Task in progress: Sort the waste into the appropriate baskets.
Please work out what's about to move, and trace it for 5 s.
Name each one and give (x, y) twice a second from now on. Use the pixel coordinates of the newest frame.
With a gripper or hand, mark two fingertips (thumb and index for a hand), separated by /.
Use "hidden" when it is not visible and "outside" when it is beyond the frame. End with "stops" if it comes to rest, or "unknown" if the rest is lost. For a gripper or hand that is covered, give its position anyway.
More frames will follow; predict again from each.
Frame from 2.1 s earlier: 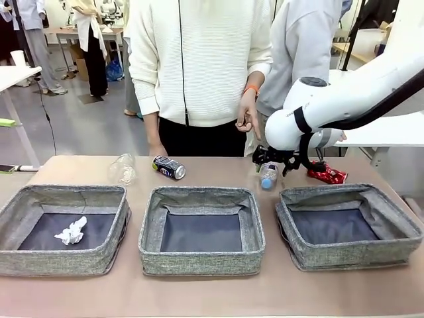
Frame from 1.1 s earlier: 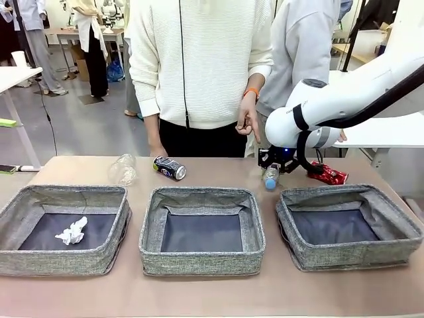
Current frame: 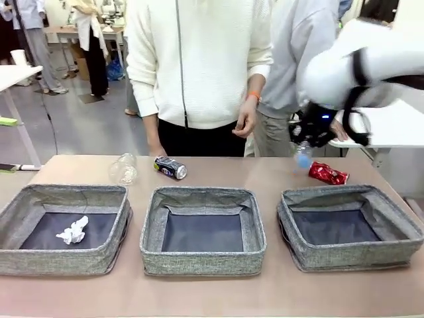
clear plastic bottle with blue cap: (303, 154) (327, 168) (301, 158) (233, 129) (243, 74) (242, 48) (242, 50) (242, 50) (242, 50) (242, 50) (238, 63)
hand of person in white sweater on the left: (167, 160)/(160, 168) (155, 161)/(149, 170) (152, 161)/(146, 170) (153, 160)/(147, 170) (164, 161)/(158, 170) (169, 160)/(162, 170) stops
hand of person in white sweater on the right: (237, 129)/(233, 133) (232, 163)/(237, 172) (227, 163)/(233, 173) (229, 163)/(235, 173) (237, 164)/(241, 174) (242, 164)/(246, 174) (242, 164)/(246, 174) (230, 153)/(233, 165) (218, 142)/(220, 155) (208, 134)/(210, 149) (205, 138)/(215, 156)
hand of person in grey hoodie: (329, 136)/(342, 140) (323, 137)/(333, 141) outside (324, 137)/(335, 140) stops
robot's right gripper: (303, 153)/(296, 151) (330, 173)/(321, 172) (304, 161)/(295, 161) (235, 136)/(222, 136) (246, 87)/(233, 86) (245, 61)/(230, 59) stops

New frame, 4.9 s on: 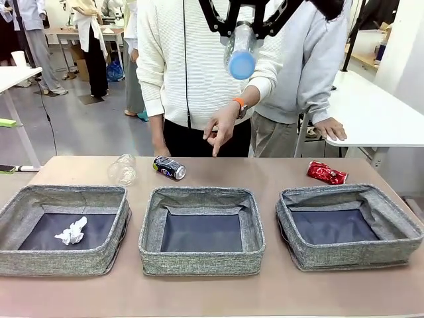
clear plastic bottle with blue cap: (242, 50) (223, 114) (205, 214) (206, 197) (200, 229) stops
hand of person in white sweater on the left: (170, 159)/(163, 168) (169, 159)/(163, 168) (169, 159)/(163, 168) (169, 159)/(163, 168) (168, 159)/(162, 168) (162, 160)/(157, 168) (157, 160)/(151, 169) (154, 160)/(148, 169) (154, 160)/(148, 169) (154, 160)/(148, 169) (153, 152)/(145, 162)
hand of person in white sweater on the right: (205, 138)/(215, 156) (205, 137)/(215, 156) outside outside outside outside (234, 163)/(238, 172) (233, 163)/(237, 172) stops
robot's right gripper: (245, 63)/(231, 61) (225, 121)/(213, 121) (207, 213)/(198, 212) (224, 197)/(187, 192) (225, 197)/(190, 192) (226, 196)/(187, 189) (254, 162)/(227, 131) (358, 157)/(352, 112) (380, 185)/(384, 144) (378, 175)/(380, 133) (378, 175)/(379, 134)

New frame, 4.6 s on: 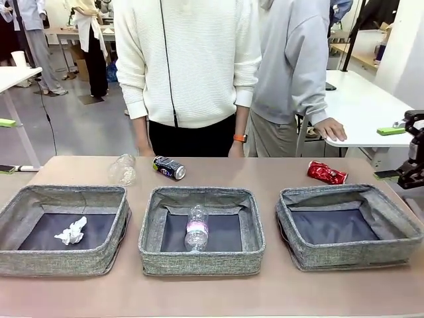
hand of person in white sweater on the left: (154, 160)/(148, 169) (153, 150)/(144, 160) (151, 141)/(140, 151) (150, 132)/(135, 142) (151, 133)/(136, 143) (152, 133)/(137, 143) (153, 132)/(138, 143) (154, 132)/(139, 143) (155, 132)/(140, 143) stops
hand of person in white sweater on the right: (229, 163)/(233, 173) (232, 163)/(236, 173) (235, 163)/(239, 173) stops
robot's left gripper: (15, 127)/(14, 168) (15, 127)/(14, 168) (15, 127)/(14, 168) (15, 127)/(14, 168) (21, 133)/(14, 172) (88, 143)/(57, 159) (85, 141)/(54, 157) (119, 151)/(91, 160) (131, 151)/(105, 153) (134, 161)/(109, 162) (135, 167)/(110, 169)

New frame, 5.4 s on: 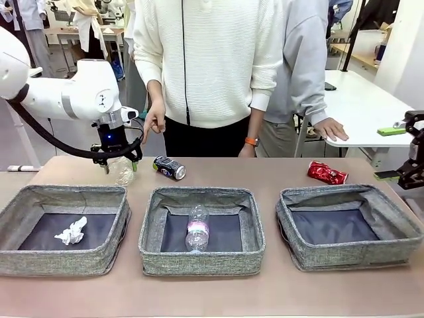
clear plastic cup: (121, 170) (121, 170) (121, 171) (106, 148) (66, 159) (56, 162) (84, 121) (137, 75) (191, 57) (207, 56) (208, 56)
hand of person in white sweater on the left: (158, 132)/(144, 144) (158, 132)/(143, 144) (157, 133)/(142, 144) (156, 135)/(152, 142) (157, 154)/(152, 163) (152, 160)/(146, 170) (151, 161)/(145, 170) (154, 161)/(148, 170) (165, 160)/(158, 170) (172, 160)/(165, 170) (174, 159)/(169, 168)
hand of person in white sweater on the right: (238, 162)/(242, 173) (238, 162)/(242, 173) (237, 162)/(241, 173) (235, 162)/(240, 173) (227, 162)/(232, 172) (222, 161)/(227, 171) (223, 161)/(228, 171) (226, 161)/(231, 171) (235, 162)/(240, 172) (241, 162)/(245, 173) (242, 162)/(246, 173)
robot's left gripper: (133, 171)/(111, 172) (129, 172)/(114, 172) (126, 173)/(115, 174) (118, 157)/(107, 159) (75, 150)/(59, 155) (69, 160)/(53, 165) (90, 131)/(73, 135) (158, 76)/(138, 77) (212, 56)/(191, 59) (219, 59)/(197, 61) (220, 59)/(198, 61)

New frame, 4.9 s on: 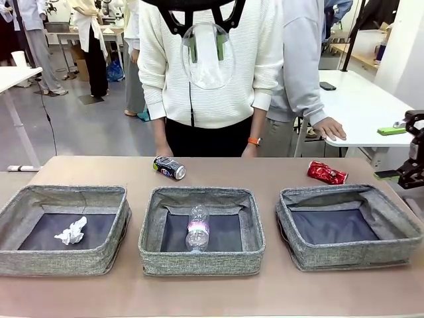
clear plastic bottle with blue cap: (197, 230) (197, 230) (197, 230) (197, 230) (197, 230) (197, 230) (197, 230) (191, 230) (183, 229) stops
clear plastic cup: (208, 56) (208, 56) (208, 56) (212, 68) (219, 88) (227, 108) (218, 198) (221, 219) (227, 222) (225, 224) (217, 225)
hand of person in white sweater on the left: (173, 160)/(166, 170) (180, 154)/(178, 160) (193, 140)/(187, 151) (200, 135)/(191, 149) (203, 138)/(190, 152) (205, 140)/(190, 156) outside outside (201, 140)/(188, 156) (194, 137)/(188, 149) (184, 134)/(187, 140)
robot's left gripper: (220, 59)/(198, 61) (220, 59)/(198, 61) (220, 59)/(198, 61) (220, 59)/(198, 61) (220, 59)/(198, 61) (233, 92)/(212, 94) (227, 207)/(210, 207) (227, 205)/(211, 205) (232, 201)/(206, 202) (240, 196)/(201, 197) (250, 174)/(211, 182)

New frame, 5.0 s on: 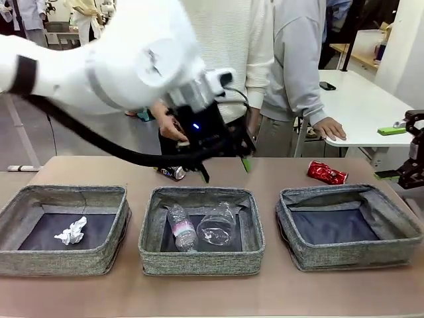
hand of person in white sweater on the left: (184, 134)/(187, 140) (162, 159)/(156, 168) (154, 160)/(148, 170) (159, 160)/(153, 170) (164, 160)/(157, 170) (169, 160)/(162, 170) stops
hand of person in white sweater on the right: (237, 162)/(241, 173) (224, 162)/(229, 172) (222, 162)/(227, 172) (226, 161)/(231, 171) (231, 160)/(235, 170) (235, 159)/(239, 169) (265, 147)/(281, 157) (282, 141)/(306, 151) stops
hand of person in grey hoodie: (325, 137)/(335, 140) (325, 137)/(335, 140) (325, 137)/(335, 140) outside outside outside outside outside outside (358, 107)/(365, 108) (357, 109)/(373, 106)
robot's left gripper: (250, 174)/(211, 182) (151, 138)/(134, 166) (53, 135)/(49, 173) (57, 135)/(51, 173) stops
robot's right gripper: (378, 175)/(380, 134) (378, 175)/(380, 134) (378, 175)/(380, 134) (378, 175)/(380, 134) (378, 175)/(380, 134) (378, 175)/(380, 134) (378, 175)/(380, 134) (378, 175)/(380, 134) (377, 175)/(378, 134) (340, 155)/(323, 138) (350, 146)/(328, 133)

